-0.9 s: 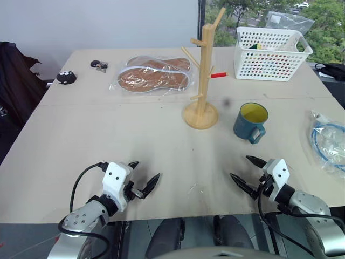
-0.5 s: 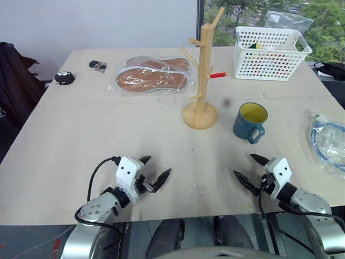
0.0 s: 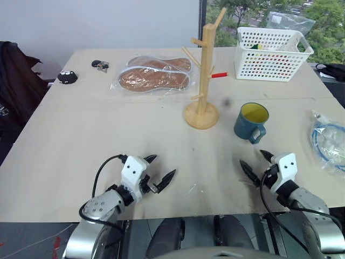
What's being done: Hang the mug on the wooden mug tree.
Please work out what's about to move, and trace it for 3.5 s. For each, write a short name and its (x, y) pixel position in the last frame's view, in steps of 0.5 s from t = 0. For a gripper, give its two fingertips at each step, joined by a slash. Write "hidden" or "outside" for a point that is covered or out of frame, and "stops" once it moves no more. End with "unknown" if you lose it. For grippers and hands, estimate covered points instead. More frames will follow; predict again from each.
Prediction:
blue mug with yellow interior: (251, 122) (251, 122) (252, 122) (251, 129) (245, 110) (236, 85) (229, 87) (222, 90)
left gripper: (157, 155)/(176, 169) (177, 145)/(192, 165) (188, 137)/(202, 161) (189, 130)/(204, 154) (181, 111)/(202, 132) (161, 91)/(191, 107) (162, 90)/(192, 105) (164, 90)/(194, 105)
right gripper: (260, 150)/(240, 160) (271, 141)/(247, 145) (272, 135)/(255, 136) (268, 133)/(261, 136) (261, 97)/(260, 101) (244, 62)/(245, 69) (235, 63)/(236, 70) (239, 48)/(235, 77)

